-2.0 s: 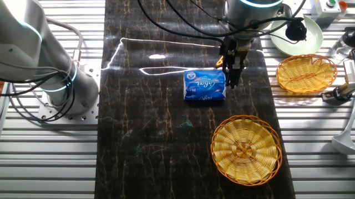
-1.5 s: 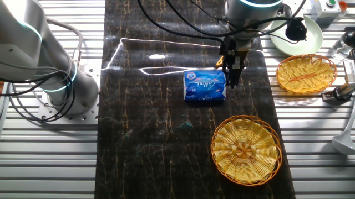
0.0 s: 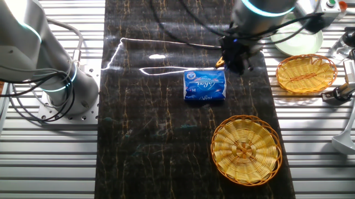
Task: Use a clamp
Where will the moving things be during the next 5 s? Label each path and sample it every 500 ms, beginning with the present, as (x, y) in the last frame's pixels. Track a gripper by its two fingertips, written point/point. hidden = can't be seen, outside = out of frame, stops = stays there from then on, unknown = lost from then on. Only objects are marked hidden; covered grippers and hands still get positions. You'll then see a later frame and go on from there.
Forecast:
gripper: (227, 69)/(227, 69) (230, 67)/(230, 67) (230, 68)/(230, 68) (229, 68)/(229, 68) (229, 68)/(229, 68) (230, 66)/(230, 66) (230, 50)/(230, 50) (228, 51)/(230, 52) (220, 52)/(228, 58) stops

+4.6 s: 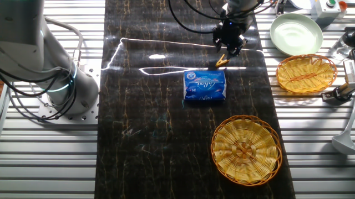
gripper: (219, 54)/(228, 59) (221, 53)/(229, 59) (219, 52)/(231, 60) (218, 52)/(230, 60) (220, 54)/(233, 62) (221, 54)/(233, 62) (220, 56)/(233, 64) (222, 58)/(230, 64) (222, 58)/(230, 63) (225, 60)/(227, 62) (227, 60)/(229, 61)

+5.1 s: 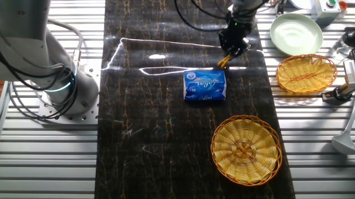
yellow clothespin: (224, 61) (230, 64) (235, 69) (239, 76) (239, 82) (237, 85) stops
gripper: (228, 59)/(230, 60) (234, 61)/(237, 62) (238, 67)/(240, 68) (243, 74)/(245, 75) (243, 81)/(245, 82) stops

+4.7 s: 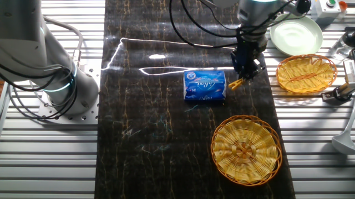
yellow clothespin: (236, 84) (236, 84) (238, 86) (242, 96) (247, 111) (247, 112) (247, 114) stops
gripper: (241, 81)/(243, 83) (241, 81)/(243, 83) (242, 81)/(244, 83) (249, 97)/(251, 99) (254, 108)/(256, 110) (254, 108)/(256, 111) (253, 109)/(255, 112) (252, 111)/(254, 113) (251, 110)/(255, 115) (247, 103)/(258, 116) (246, 88)/(253, 101)

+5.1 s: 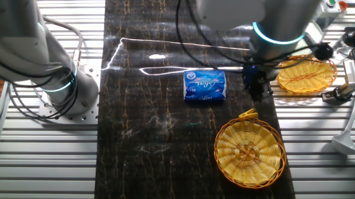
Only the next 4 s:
gripper: (247, 88)/(253, 100) (249, 73)/(249, 73) (248, 61)/(248, 61) (248, 64)/(248, 64) (244, 73)/(244, 73) (244, 74)/(244, 74) (240, 82)/(240, 82) (235, 89)/(235, 89) (235, 89)/(235, 89)

